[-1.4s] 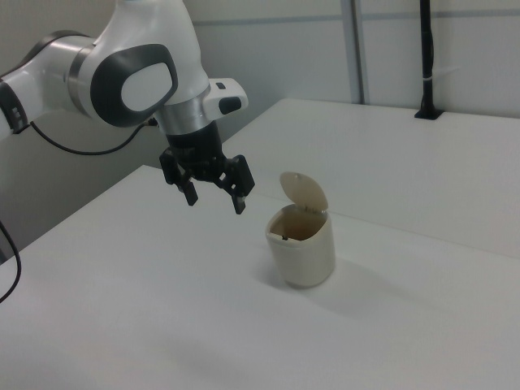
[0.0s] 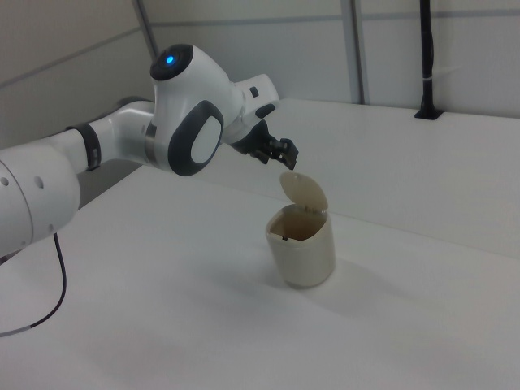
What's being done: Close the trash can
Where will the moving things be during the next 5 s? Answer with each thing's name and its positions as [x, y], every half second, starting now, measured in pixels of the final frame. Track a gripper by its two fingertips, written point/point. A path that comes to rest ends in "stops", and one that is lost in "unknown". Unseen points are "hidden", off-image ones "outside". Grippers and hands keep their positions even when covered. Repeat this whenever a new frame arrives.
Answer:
beige trash can lid: [304, 192] [304, 192] [303, 193] [301, 196] [299, 208] [297, 217] [297, 220] stops
gripper: [294, 166]/[268, 161] [295, 152]/[290, 151] [302, 160]/[302, 160] [302, 183]/[301, 183] [298, 205]/[297, 205] [292, 220]/[291, 220] [289, 227]/[289, 227] [289, 231]/[289, 231] [287, 223]/[286, 223] [278, 198]/[258, 196] [254, 211]/[217, 206]

